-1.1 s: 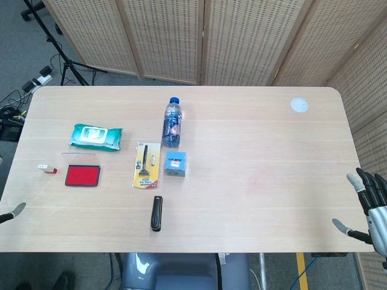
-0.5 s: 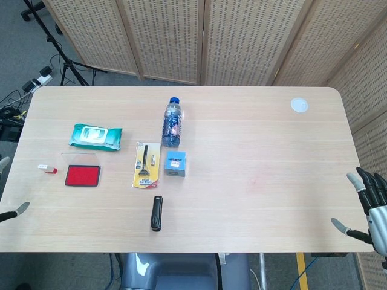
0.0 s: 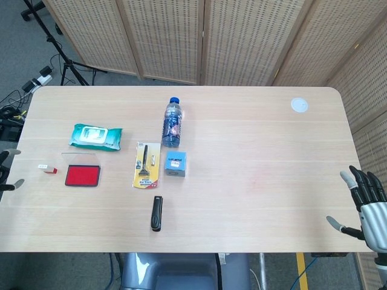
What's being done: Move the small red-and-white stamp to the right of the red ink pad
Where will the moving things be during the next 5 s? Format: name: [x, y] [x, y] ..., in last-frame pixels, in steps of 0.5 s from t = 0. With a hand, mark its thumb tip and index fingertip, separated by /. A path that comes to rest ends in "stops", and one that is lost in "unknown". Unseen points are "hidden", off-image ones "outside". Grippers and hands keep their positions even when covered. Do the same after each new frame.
small red-and-white stamp: [48, 169] [48, 169] [48, 169] [48, 169] [48, 169] [48, 169] [49, 169] [48, 161] [67, 169] [74, 172] [77, 173]
left robot hand: [24, 180]/[21, 152] [23, 171]/[23, 155] [36, 170]/[37, 159] [41, 170]/[42, 161] [41, 170]/[42, 162] [42, 170]/[44, 164] [44, 169]/[45, 164] [42, 162]/[44, 157] [61, 169]/[62, 164] [70, 172]/[71, 167] [72, 173]/[73, 168]
right robot hand: [327, 217]/[341, 172] [324, 214]/[337, 170] [324, 213]/[337, 169] [325, 212]/[339, 168] [325, 212]/[339, 168] [326, 211]/[340, 167] [326, 212]/[340, 167] [327, 213]/[342, 168] [330, 214]/[346, 168] [332, 213]/[350, 167] [334, 213]/[352, 167]

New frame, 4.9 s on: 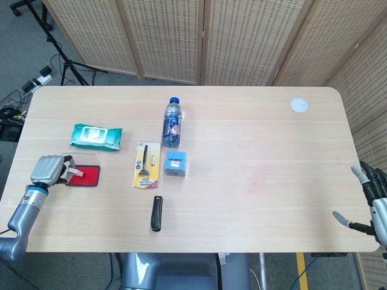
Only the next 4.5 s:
small red-and-white stamp: [77, 173] [77, 173] [77, 173] [77, 173] [81, 172] [96, 173] [107, 176] [110, 176] [109, 176] [111, 173]
left robot hand: [72, 173]/[73, 168] [73, 174]/[74, 169] [73, 174]/[75, 169] [73, 174]/[75, 169] [76, 172]/[78, 167] [92, 173]/[94, 168] [102, 176]/[105, 170] [105, 180]/[106, 175] [104, 180]/[106, 174] [104, 178]/[108, 166]

